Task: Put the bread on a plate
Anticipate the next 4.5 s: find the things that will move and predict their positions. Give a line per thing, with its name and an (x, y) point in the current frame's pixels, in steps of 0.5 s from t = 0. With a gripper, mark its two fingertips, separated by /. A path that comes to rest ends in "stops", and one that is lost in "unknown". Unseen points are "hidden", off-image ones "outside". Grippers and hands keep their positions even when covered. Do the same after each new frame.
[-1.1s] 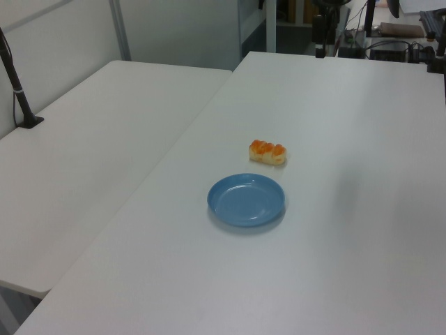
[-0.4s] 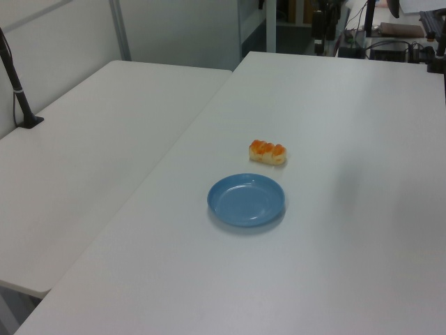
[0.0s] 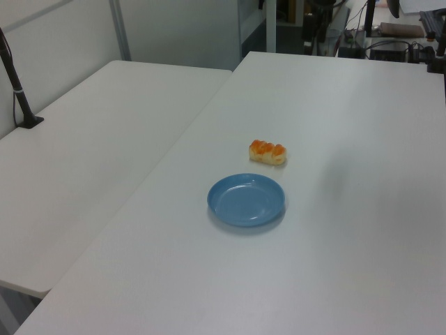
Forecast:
orange-topped bread roll: (268, 153) (268, 153) (268, 153) (268, 153) (266, 150) (257, 159) (250, 188) (245, 194) stops
gripper: (320, 43)/(308, 55) (294, 82)/(282, 95) (273, 130)/(260, 144) (273, 146)/(261, 160) (268, 149)/(262, 156) (259, 156)/(254, 164) (252, 184)/(246, 193) (249, 181)/(236, 199) (273, 125)/(261, 145) (323, 40)/(313, 55)

